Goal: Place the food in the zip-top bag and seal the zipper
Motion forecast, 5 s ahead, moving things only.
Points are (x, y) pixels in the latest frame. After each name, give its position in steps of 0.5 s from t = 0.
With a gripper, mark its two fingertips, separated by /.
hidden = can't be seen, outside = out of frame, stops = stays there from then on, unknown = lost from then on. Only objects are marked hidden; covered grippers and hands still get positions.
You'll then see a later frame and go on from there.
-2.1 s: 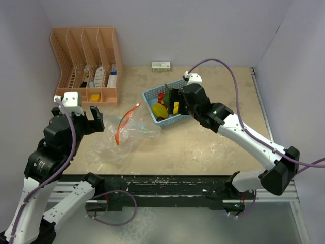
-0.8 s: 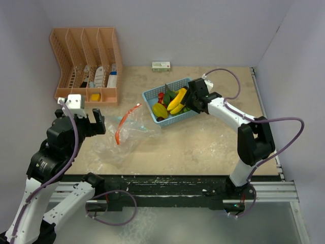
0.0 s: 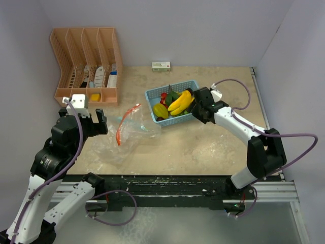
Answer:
blue plastic fruit basket: (174, 103) (174, 103) (176, 113) (181, 128) (184, 132) stops
clear zip-top bag with orange zipper: (135, 129) (135, 129) (132, 133) (127, 138) (127, 138) (127, 138) (127, 138) (127, 139) (131, 138) (143, 142) (154, 150)
yellow banana bunch: (181, 103) (181, 103) (180, 110) (183, 123) (187, 126) stops
robot's left gripper: (83, 117)/(105, 117) (82, 117)/(104, 118) (82, 118)/(104, 119) (84, 118)/(106, 119) (84, 118)/(106, 119) (76, 121)/(99, 121) (76, 123)/(99, 123) (76, 124)/(99, 123) (77, 123)/(99, 123) (87, 117)/(109, 118) (118, 122)/(132, 127)
robot's right gripper: (189, 111)/(199, 118) (187, 114)/(196, 120) (193, 118)/(193, 118) (205, 135)/(208, 137) (191, 123)/(206, 128) (149, 114)/(163, 113) (131, 119)/(142, 117) (134, 122)/(135, 122) (137, 111)/(137, 111) (157, 130)/(157, 130) (164, 129)/(164, 129)

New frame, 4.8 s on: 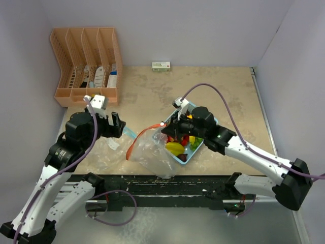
clear zip-top bag with orange zipper: (153, 150) (158, 145) (162, 142) (160, 145) (160, 148) (157, 147) (146, 137) (123, 112) (121, 108) (122, 109) (123, 112)
robot's left gripper: (109, 118)/(125, 122) (123, 123)/(134, 129) (134, 128)/(141, 138) (132, 127)/(140, 136) (135, 128)/(142, 137) (139, 130)/(144, 136) (137, 127)/(137, 127) (107, 111)/(107, 111) (107, 108)/(107, 108) (110, 109)/(110, 109) (110, 109)/(110, 109)
robot's right gripper: (162, 130)/(162, 130) (167, 127)/(167, 127) (168, 126)/(168, 126) (167, 129)/(167, 129) (167, 132)/(167, 132) (165, 133)/(165, 133) (162, 122)/(172, 108) (156, 99)/(171, 96) (130, 98)/(143, 96) (115, 102)/(129, 100) (132, 107)/(133, 107)

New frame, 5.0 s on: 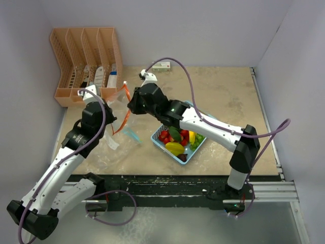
clear zip-top bag with orange zipper: (123, 111) (127, 120) (129, 119) (129, 118) (129, 118) (129, 118) (129, 118) (129, 118) (130, 118) (132, 118) (134, 118)
yellow banana bunch: (187, 126) (187, 126) (187, 126) (187, 126) (187, 126) (186, 126) (186, 119) (167, 105) (148, 97) (144, 105) (143, 112)
robot's left gripper: (110, 109)/(110, 109) (106, 116)/(106, 116) (112, 116)/(112, 116) (115, 115)/(115, 115) (115, 115)/(115, 115) (115, 115)/(115, 115) (115, 115)/(115, 115) (115, 115)/(115, 115) (117, 116)/(117, 116) (119, 114)/(119, 114) (123, 112)/(123, 112)
robot's right gripper: (129, 105)/(130, 105) (152, 112)/(152, 112) (146, 114)/(153, 112) (153, 117)/(169, 111) (181, 117)/(199, 119) (186, 129)/(197, 130) (196, 122)/(202, 123) (177, 108)/(183, 107) (156, 102)/(162, 100) (159, 113)/(164, 110) (156, 115)/(160, 112)

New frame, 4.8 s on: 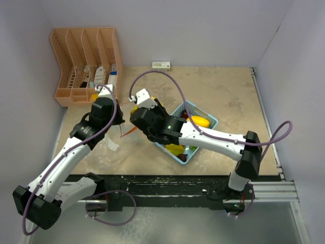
yellow banana bunch: (145, 110) (141, 117) (135, 118) hidden hidden (141, 126) (141, 125) (140, 122) (141, 120) (142, 118) (140, 121)
robot's left gripper: (122, 113)/(122, 113) (125, 111)/(125, 111) (124, 111)/(124, 111) (123, 112)/(123, 112) (124, 111)/(124, 111) (125, 112)/(125, 112) (125, 112)/(125, 112) (125, 113)/(125, 113) (126, 113)/(126, 113) (129, 111)/(129, 111) (133, 112)/(133, 112)
robot's right gripper: (157, 111)/(162, 108) (151, 119)/(155, 115) (145, 119)/(150, 115) (143, 120)/(151, 113) (140, 123)/(154, 112) (155, 136)/(169, 127) (152, 141)/(162, 135) (160, 136)/(160, 136) (154, 126)/(155, 126) (150, 126)/(151, 124) (141, 115)/(151, 109)

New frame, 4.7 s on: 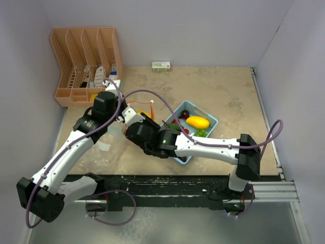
blue plastic fruit basket: (184, 132) (184, 132) (184, 132) (184, 132) (184, 132) (185, 132) (187, 132) (193, 132) (200, 131) stops
clear zip-top bag with orange zipper: (139, 118) (138, 120) (138, 121) (139, 122) (141, 124) stops
yellow banana bunch: (142, 118) (139, 122) (137, 125) (138, 127) (140, 129) stops
orange-yellow mango: (198, 122) hidden hidden hidden (197, 123) (197, 123) (197, 122) (203, 122) hidden hidden (222, 122)
robot's left gripper: (131, 110)/(131, 110) (133, 112)/(133, 112) (129, 111)/(129, 111) (130, 113)/(130, 113) (133, 113)/(133, 113) (135, 114)/(135, 114) stops
robot's right gripper: (145, 123)/(150, 118) (149, 113)/(161, 108) (177, 111)/(197, 111) (175, 110)/(191, 118) (188, 111)/(199, 125) (193, 117)/(202, 129) (193, 117)/(199, 127) (196, 118)/(205, 131) (206, 125)/(207, 126) (197, 116)/(209, 125) (219, 110)/(235, 119)

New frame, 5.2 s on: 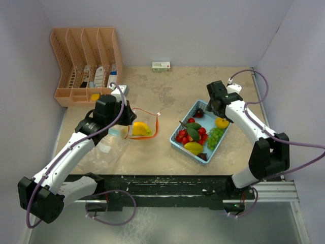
orange-yellow mango: (222, 122) (220, 122) (213, 123) (211, 124) (207, 119) (200, 114) (164, 124) (146, 128) (140, 127) (136, 130) (135, 130)
robot's right gripper: (215, 111)/(231, 118) (212, 119)/(228, 124) (205, 119)/(222, 124) (204, 119)/(219, 127) (208, 121)/(218, 127) (206, 109)/(217, 115) (150, 125)/(161, 123) (140, 131)/(151, 130) (135, 120)/(153, 120) (154, 119)/(172, 121) (189, 144)/(205, 149)

